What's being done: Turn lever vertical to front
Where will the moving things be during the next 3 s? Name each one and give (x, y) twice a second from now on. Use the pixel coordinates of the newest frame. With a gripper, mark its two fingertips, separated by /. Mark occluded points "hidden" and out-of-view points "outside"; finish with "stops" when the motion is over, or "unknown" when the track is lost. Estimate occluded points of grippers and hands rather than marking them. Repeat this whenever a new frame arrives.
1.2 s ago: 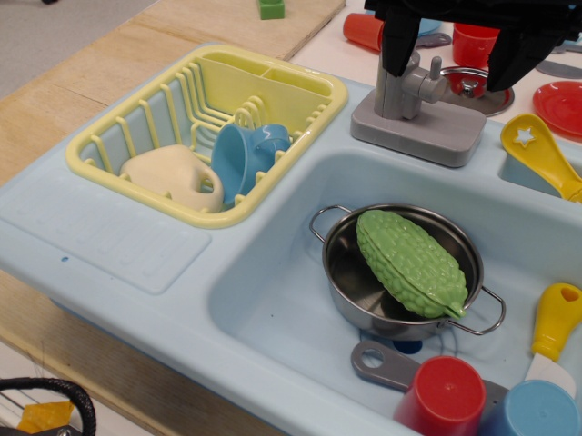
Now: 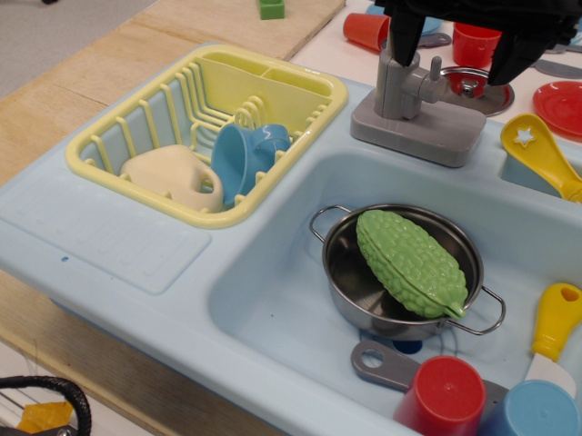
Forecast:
robot gripper: (402, 64)/(496, 84) (409, 70)/(482, 86) (416, 76)/(468, 88) (423, 80)/(454, 89) (415, 104)/(430, 107) (386, 153)/(402, 155) (378, 164)/(394, 166)

